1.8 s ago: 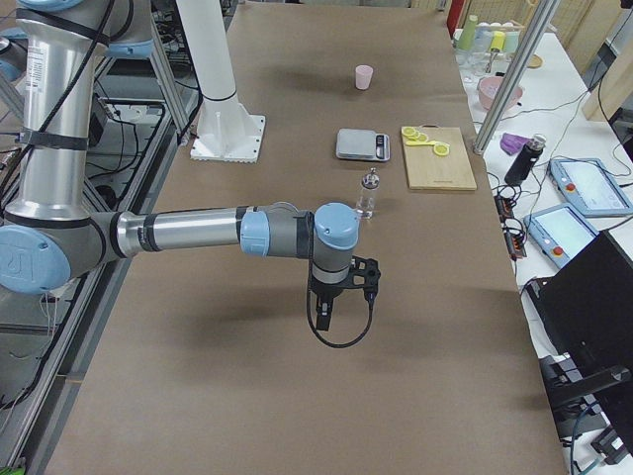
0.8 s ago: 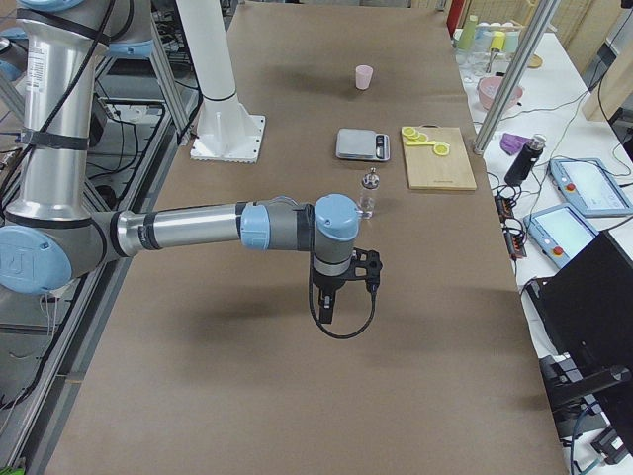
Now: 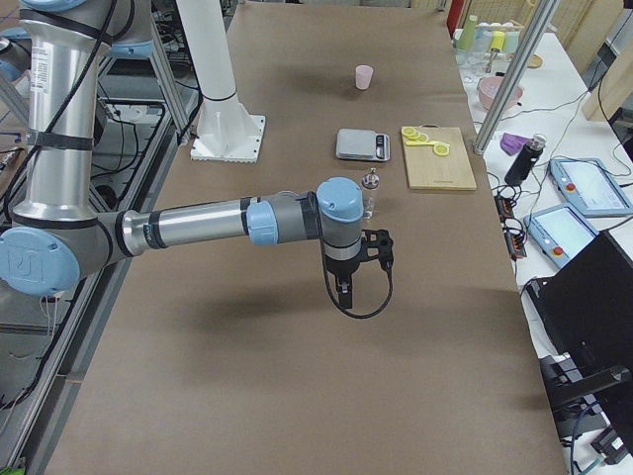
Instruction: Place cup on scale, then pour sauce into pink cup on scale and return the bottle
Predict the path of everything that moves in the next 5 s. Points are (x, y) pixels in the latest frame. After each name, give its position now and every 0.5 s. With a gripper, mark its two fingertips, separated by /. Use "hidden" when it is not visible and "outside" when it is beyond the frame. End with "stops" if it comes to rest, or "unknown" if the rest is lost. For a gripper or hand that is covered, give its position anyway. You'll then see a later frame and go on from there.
robot's left gripper: outside outside outside/(371, 1) (379, 8)/(373, 14) (379, 24)/(377, 29) (378, 44)/(376, 51) (369, 57)/(367, 66) (365, 65)/(364, 71) stops
robot's right gripper: (341, 273)/(345, 306) (348, 264)/(354, 296) (356, 253)/(362, 284) (357, 237)/(360, 267) (354, 231)/(355, 260) stops

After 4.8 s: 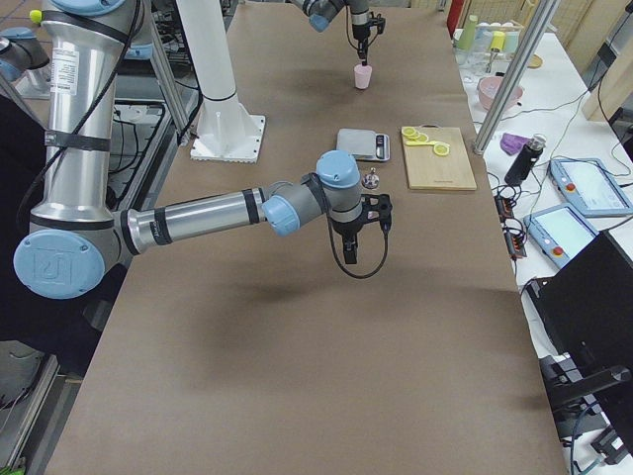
pink cup: (363, 76) (363, 85) (364, 94) (364, 103) (363, 113) (362, 123) (361, 131) stops
robot's left gripper: (364, 68)/(364, 68) (367, 68)/(367, 68) (370, 78)/(370, 78) (364, 91)/(364, 91) (362, 108)/(362, 108) (362, 115)/(362, 115) (361, 118)/(361, 118) (360, 119)/(360, 119) (360, 118)/(360, 121) (364, 93)/(364, 104) (373, 45)/(368, 57)
robot's right gripper: (352, 232)/(353, 261) (352, 232)/(353, 261) (352, 232)/(353, 261) (352, 232)/(353, 261) (352, 231)/(353, 260) (353, 231)/(353, 260) (353, 231)/(353, 260) (352, 231)/(353, 260) (352, 231)/(353, 260) (354, 225)/(356, 254) (351, 205)/(352, 232)

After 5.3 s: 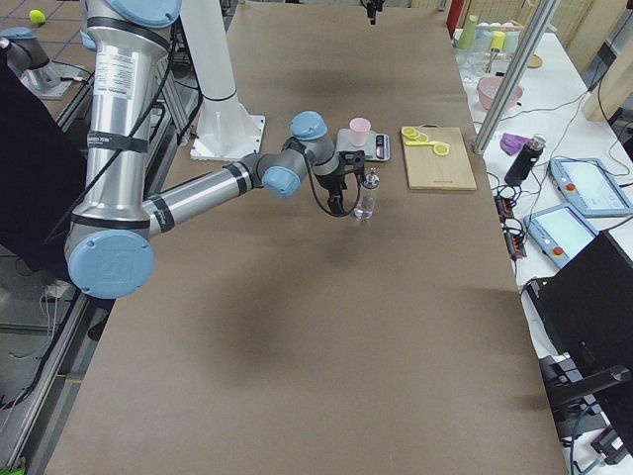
robot's left gripper: (378, 17)/(372, 29) outside/(374, 7) stops
robot's right gripper: (345, 192)/(344, 216) (340, 189)/(338, 210) (339, 193)/(338, 212) (345, 190)/(345, 208) (351, 194)/(351, 213) (361, 192)/(360, 210) (364, 198)/(364, 216) (365, 200)/(364, 218) (367, 198)/(367, 215) (369, 200)/(368, 216) (370, 204)/(370, 216)

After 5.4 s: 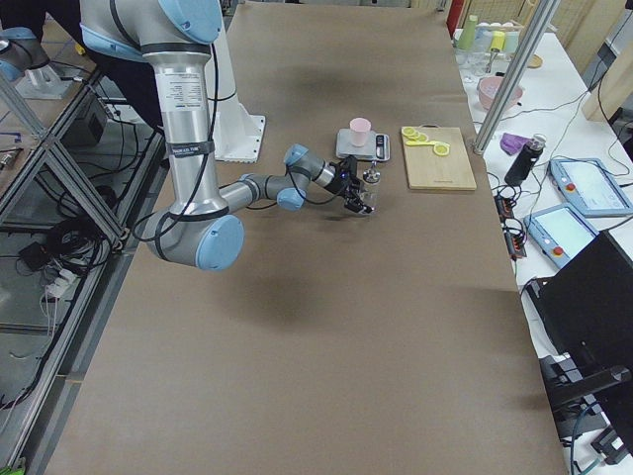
clear glass sauce bottle: (369, 191) (370, 186) (370, 185) (372, 180) (375, 175) (377, 169) (374, 163) (370, 156) (369, 152) stops
robot's left gripper: outside/(373, 6) outside/(368, 9) outside/(355, 6) outside outside outside/(343, 0) stops
robot's right gripper: (371, 198)/(371, 211) (373, 193)/(372, 206) (372, 193)/(373, 206) (373, 197)/(375, 207) (378, 201)/(382, 206) (381, 190)/(385, 189) (378, 181)/(382, 179) (375, 175)/(378, 169) (374, 170)/(378, 163) (373, 168)/(376, 158) (373, 167)/(377, 157)

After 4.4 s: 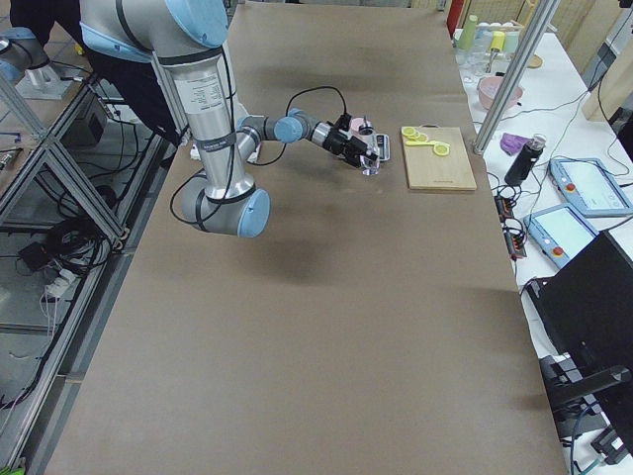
clear glass sauce bottle: (369, 149) (369, 149) (369, 149) (368, 147) (368, 145) (367, 142) (368, 141) (370, 140) (371, 139) stops
robot's right gripper: (373, 169)/(377, 160) (373, 167)/(376, 157) (373, 168)/(376, 156) (373, 167)/(377, 155) (373, 162)/(377, 149) (372, 160)/(376, 146) (373, 160)/(377, 145) (377, 156)/(380, 141) stops

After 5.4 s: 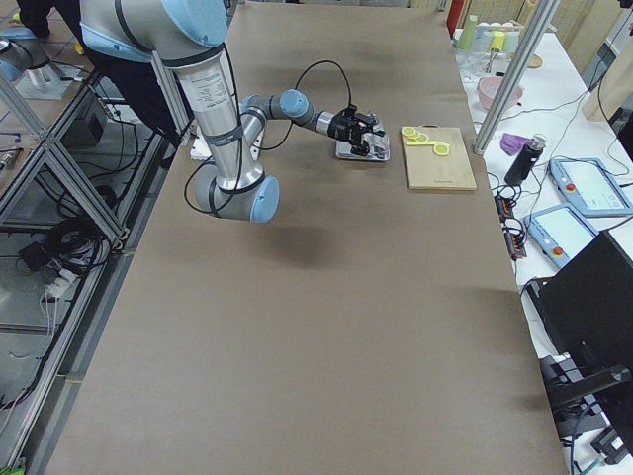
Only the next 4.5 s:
clear glass sauce bottle: (376, 137) (375, 136) (373, 134) (373, 136) (376, 143) (379, 151) (380, 179) (381, 207) (380, 236) (380, 247)
robot's right gripper: (382, 152)/(385, 136) (381, 151)/(383, 136) (377, 154)/(380, 141) (373, 157)/(376, 148) (372, 166)/(375, 165) (378, 171)/(382, 176) (379, 193)/(383, 203) (378, 218)/(382, 232) (379, 243)/(383, 259) (379, 254)/(382, 270)

